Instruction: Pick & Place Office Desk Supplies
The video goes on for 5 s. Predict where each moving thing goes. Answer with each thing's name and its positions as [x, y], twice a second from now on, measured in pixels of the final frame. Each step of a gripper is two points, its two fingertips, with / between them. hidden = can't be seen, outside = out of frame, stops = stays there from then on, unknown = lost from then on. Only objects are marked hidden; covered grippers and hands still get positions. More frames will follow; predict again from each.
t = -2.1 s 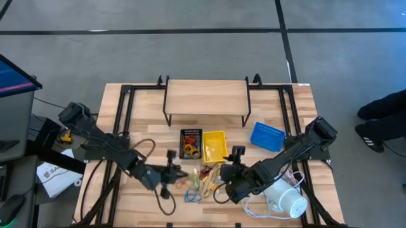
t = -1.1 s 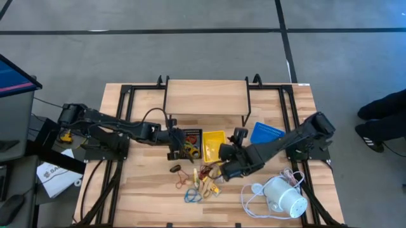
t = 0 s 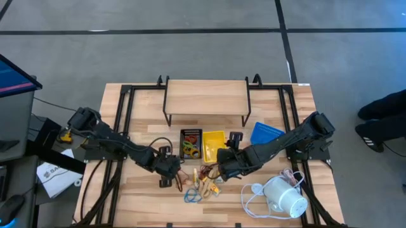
black coiled cable: hidden [185, 164] [196, 156] [209, 144] [211, 144] [213, 143] [210, 141] [207, 141] [211, 145] [210, 147] [214, 148]
robot's left gripper: [174, 165]/[174, 172] [180, 164]/[180, 164] [196, 149]/[196, 150] [207, 143]/[207, 143] [209, 141]/[209, 141] [211, 143]/[211, 143] [209, 143]/[208, 146] [192, 134]/[191, 142] [189, 138]/[188, 146] stops
robot's right gripper: [224, 150]/[225, 143] [223, 147]/[225, 140] [217, 139]/[219, 133] [213, 145]/[213, 138] [211, 146]/[211, 140] [211, 146]/[211, 140] [215, 137]/[215, 137] [213, 143]/[213, 143] [215, 146]/[217, 137] [216, 151]/[219, 142] [216, 140]/[220, 131]

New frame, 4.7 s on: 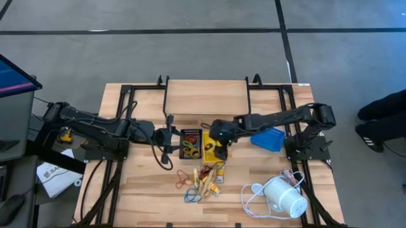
black coiled cable: [209, 147] [217, 149] hidden hidden [219, 149] stops
thin red looped cord: [182, 179] [182, 179] [182, 179] [183, 179] [184, 180] [191, 165] [202, 148] [210, 151] [210, 150] [209, 144] [209, 142]
robot's left gripper: [190, 137]/[189, 145] [185, 156]/[182, 163] [181, 168]/[180, 174] [184, 172]/[183, 181] [182, 180]/[182, 180] [187, 147]/[187, 147] [204, 145]/[204, 145] [212, 147]/[212, 147] [211, 144]/[211, 144] [209, 138]/[209, 138] [209, 139]/[209, 139]
robot's right gripper: [213, 151]/[215, 142] [214, 149]/[216, 139] [221, 151]/[224, 140] [222, 152]/[224, 141] [220, 155]/[221, 144] [212, 151]/[213, 138] [207, 149]/[208, 135] [207, 152]/[208, 139] [218, 132]/[221, 120] [216, 151]/[216, 138] [204, 150]/[204, 137]

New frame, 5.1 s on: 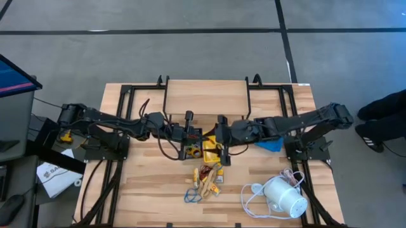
thin red looped cord: [209, 142] [211, 140] [213, 142] [213, 148] [211, 151] stops
beige looped band: [206, 186] [206, 186] [206, 186] [206, 186] [206, 186] [206, 186] [206, 180] [207, 165] [209, 150] [208, 143] [205, 146]
robot's left gripper: [209, 139]/[209, 139] [207, 143]/[207, 147] [192, 127]/[190, 140] [194, 143]/[192, 153] [189, 170]/[185, 178] [191, 179]/[186, 187] [190, 183]/[190, 183] [190, 142]/[190, 142] [212, 145]/[211, 145] [211, 142]/[209, 148] [187, 132]/[186, 141]
robot's right gripper: [203, 150]/[203, 136] [206, 136]/[206, 136] [213, 138]/[213, 135] [212, 147]/[214, 134] [214, 150]/[215, 136] [214, 151]/[215, 137] [214, 150]/[215, 137] [209, 148]/[209, 133] [207, 144]/[207, 129] [208, 134]/[208, 134] [212, 138]/[212, 136]

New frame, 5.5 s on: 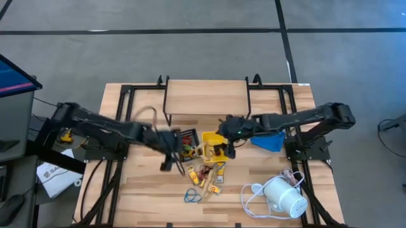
blue looped cord: [192, 196] [193, 196] [193, 196] [192, 184] [205, 158] [209, 147] [214, 141] [215, 141] [215, 141] [215, 140] [213, 143]
blue looped cord: [192, 196] [192, 196] [193, 196] [190, 184] [185, 168] [183, 166] stops
robot's left gripper: [187, 154]/[185, 162] [189, 193]/[185, 200] [196, 193]/[192, 199] [194, 182]/[194, 183] [204, 157]/[204, 157] [209, 141]/[209, 141] [215, 135]/[215, 135] [215, 136]/[215, 136] [213, 140]/[213, 140] [209, 135]/[209, 138] [195, 134]/[193, 147]
robot's right gripper: [215, 145]/[216, 133] [220, 140]/[221, 127] [219, 141]/[220, 128] [216, 138]/[217, 125] [214, 145]/[213, 131] [214, 143]/[214, 129] [212, 149]/[211, 134] [212, 146]/[212, 132] [212, 137]/[214, 124] [215, 134]/[215, 134] [214, 140]/[214, 140]

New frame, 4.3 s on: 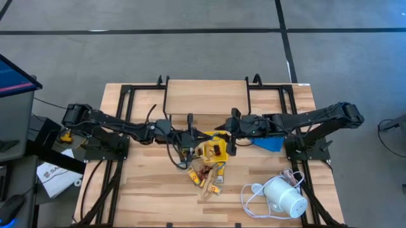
blue looped cord: [215, 138] [214, 142] [212, 145] [212, 147] [211, 148] [211, 148] [211, 148] hidden hidden hidden hidden
blue looped cord: [183, 166] [183, 166] [183, 166] [183, 167] [183, 168] [183, 170] [188, 157] [197, 149] [207, 147] [210, 151] [211, 151]
robot's left gripper: [213, 137]/[213, 137] [199, 131]/[198, 141] [192, 143]/[190, 154] [182, 155]/[181, 164] [180, 167]/[179, 175] [182, 172]/[182, 173] [185, 159]/[185, 159] [198, 152]/[198, 152] [205, 150]/[205, 151] [205, 143]/[202, 154] [190, 145]/[187, 155]
robot's right gripper: [214, 134]/[215, 130] [215, 136]/[215, 136] [212, 142]/[212, 140] [213, 149]/[215, 137] [214, 148]/[216, 135] [214, 150]/[216, 137] [209, 155]/[208, 141] [206, 155]/[205, 140] [208, 153]/[207, 146] [208, 145]/[208, 145] [217, 143]/[217, 143]

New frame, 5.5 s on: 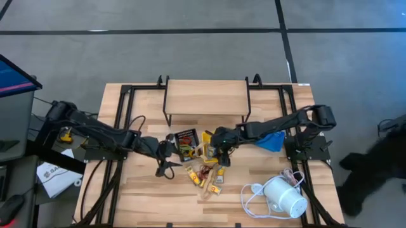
robot's left gripper: [184, 157]/[182, 166] [188, 160]/[187, 168] [190, 149]/[189, 158] [191, 140]/[190, 148] [195, 141]/[195, 149] [198, 140]/[198, 147] [200, 143]/[199, 151] [201, 147]/[201, 147] [201, 146]/[201, 146] [203, 140]/[203, 140] [211, 138]/[211, 138]
robot's right gripper: [213, 157]/[213, 146] [213, 155]/[214, 140] [212, 152]/[213, 137] [210, 151]/[211, 136] [209, 150]/[210, 135] [209, 151]/[210, 136] [209, 151]/[210, 136] [210, 151]/[211, 136] [210, 151]/[211, 136] [211, 151]/[212, 136] [216, 147]/[218, 131]

